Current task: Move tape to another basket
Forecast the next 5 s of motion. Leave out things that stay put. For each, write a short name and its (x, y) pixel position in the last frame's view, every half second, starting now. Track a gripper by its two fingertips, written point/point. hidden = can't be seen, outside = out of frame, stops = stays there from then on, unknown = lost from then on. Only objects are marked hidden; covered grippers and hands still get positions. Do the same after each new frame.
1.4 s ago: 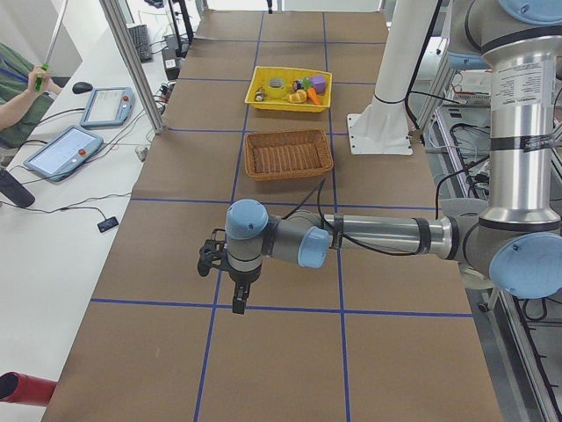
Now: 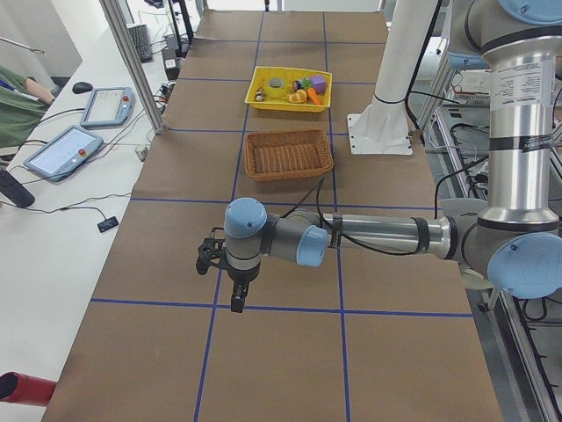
yellow tape roll: (276, 87) (276, 87) (276, 87) (276, 87) (276, 87) (276, 87) (276, 87) (276, 87) (273, 82) (269, 77) (265, 71)
left gripper: (236, 312)/(237, 309) (234, 304)/(235, 300) (231, 295)/(233, 292) (229, 288)/(231, 285) (230, 288)/(232, 284) (230, 288)/(232, 284) (230, 288)/(232, 284) (230, 288)/(232, 284) (227, 273)/(229, 270) (223, 257)/(226, 254) (220, 240)/(222, 237)
right gripper: (267, 11)/(267, 9) (263, 23)/(263, 20) (258, 35)/(258, 32) (256, 48)/(256, 45) (264, 65)/(264, 62) (268, 73)/(268, 70) (271, 78)/(271, 74) (274, 82)/(274, 79) (271, 77)/(271, 74) (267, 71)/(268, 68) (263, 65)/(264, 62)

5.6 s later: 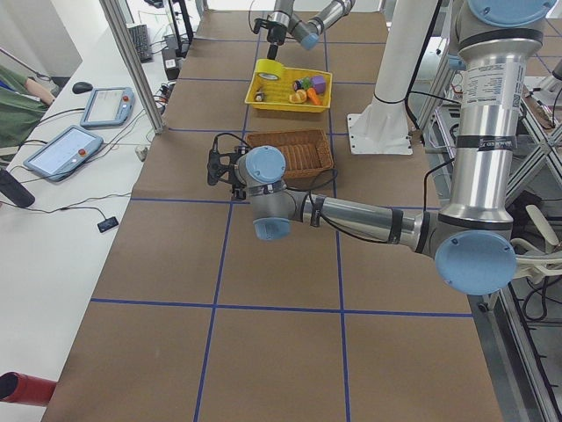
yellow tape roll: (270, 69) (284, 67) (298, 64) (307, 59) (307, 52) (308, 45) (309, 43) (309, 43) stops
left gripper: (240, 199)/(242, 196) (251, 148)/(254, 146) (262, 97)/(266, 96) (272, 65)/(278, 65) (281, 58)/(288, 58) (290, 51)/(298, 51) (294, 47)/(305, 47) (296, 45)/(307, 45) (298, 44)/(309, 44) stops
right gripper: (270, 62)/(271, 59) (283, 60)/(284, 55) (297, 57)/(297, 51) (305, 52)/(305, 45) (304, 45)/(304, 38) (304, 37)/(304, 30) stops

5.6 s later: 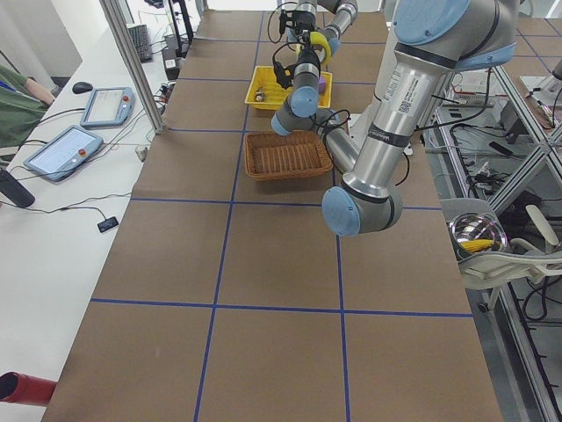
yellow tape roll: (314, 48) (311, 55) (297, 71) hidden hidden (284, 129) (282, 137) (281, 140) (283, 150) (283, 156) (283, 156)
left gripper: (305, 45)/(310, 45) (301, 49)/(306, 49) (288, 63)/(294, 63) (279, 87)/(284, 87) (277, 110)/(281, 108) (280, 126)/(282, 122) (281, 133)/(281, 128) (281, 136)/(281, 131) (282, 146)/(282, 140) (275, 157)/(275, 152) (260, 171)/(259, 165)
right gripper: (304, 39)/(304, 28) (294, 46)/(295, 38) (267, 45)/(268, 40) (247, 33)/(249, 30) (237, 21)/(239, 18) (233, 12)/(236, 9) (241, 7)/(243, 5) (244, 6)/(246, 4) (244, 6)/(246, 4) (248, 6)/(250, 4) (257, 4)/(259, 3)

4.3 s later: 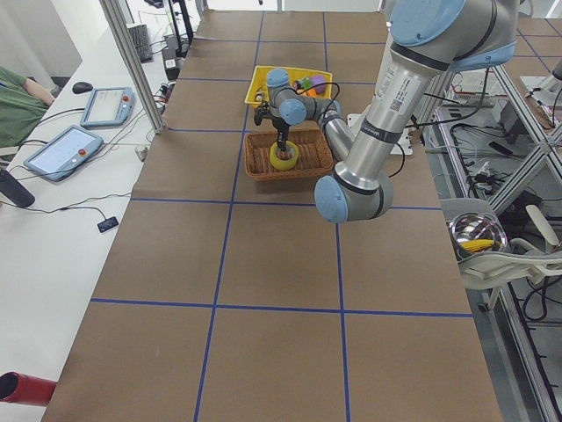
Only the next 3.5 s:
left gripper: (282, 151)/(282, 146) (267, 165)/(266, 159) (251, 179)/(250, 173) (239, 232)/(236, 227) (235, 281)/(234, 277) (237, 315)/(240, 310) (241, 322)/(244, 316) (246, 324)/(248, 318)
right gripper: (244, 6)/(246, 4) (253, 5)/(255, 3) (263, 3)/(264, 2) outside outside (275, 8)/(276, 6) stops

